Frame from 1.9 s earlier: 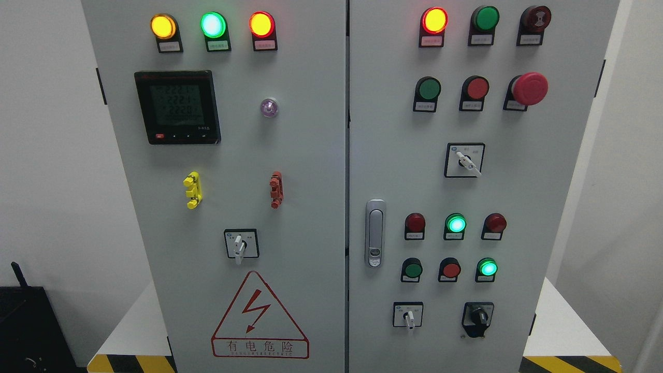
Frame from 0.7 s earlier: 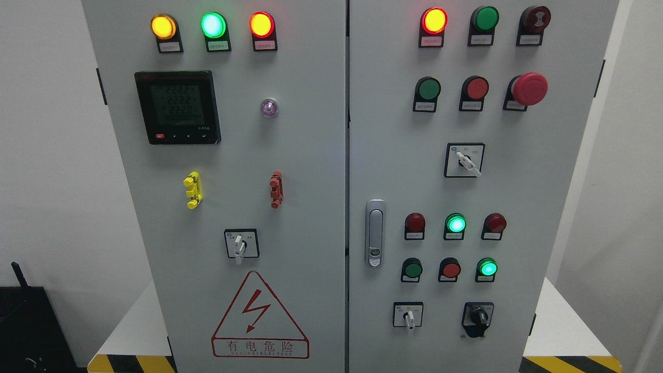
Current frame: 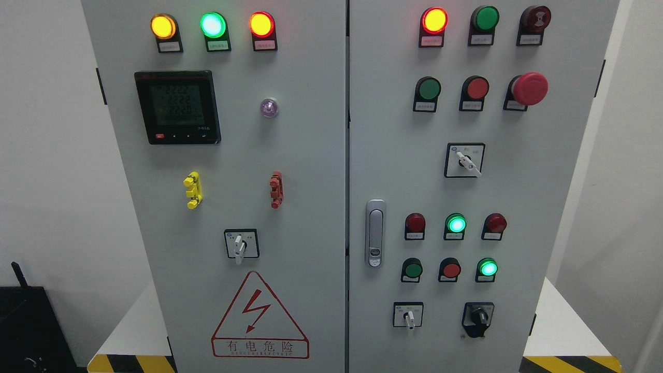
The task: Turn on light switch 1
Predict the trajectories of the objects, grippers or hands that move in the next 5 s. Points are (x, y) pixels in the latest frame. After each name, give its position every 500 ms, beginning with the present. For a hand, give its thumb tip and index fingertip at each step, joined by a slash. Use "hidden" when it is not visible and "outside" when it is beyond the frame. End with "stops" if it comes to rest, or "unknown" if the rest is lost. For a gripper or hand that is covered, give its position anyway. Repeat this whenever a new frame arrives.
grey robot hand: outside outside outside outside (222, 331)/(203, 322) (236, 311)/(215, 305) (237, 292)/(216, 289) (237, 279)/(215, 277) (238, 268)/(216, 266) (242, 260)/(222, 261) (248, 258)/(228, 259)

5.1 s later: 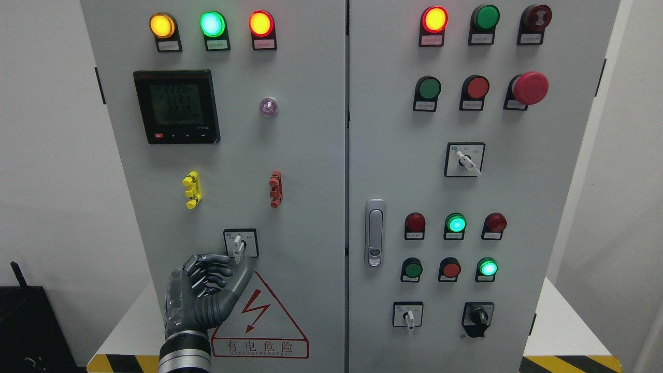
grey robot hand: (250, 258)/(229, 259) (250, 257)/(231, 258) (250, 255)/(232, 256) (250, 253)/(232, 255) (250, 251)/(233, 254) (251, 249)/(233, 254) (251, 248)/(234, 253) (250, 247)/(234, 253) (249, 245)/(234, 252) stops

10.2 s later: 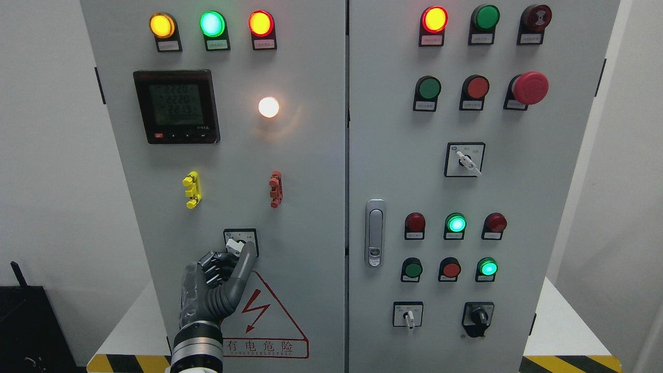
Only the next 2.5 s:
grey robot hand: (251, 245)/(229, 256) (245, 260)/(230, 277) (229, 351)/(216, 355) outside outside outside

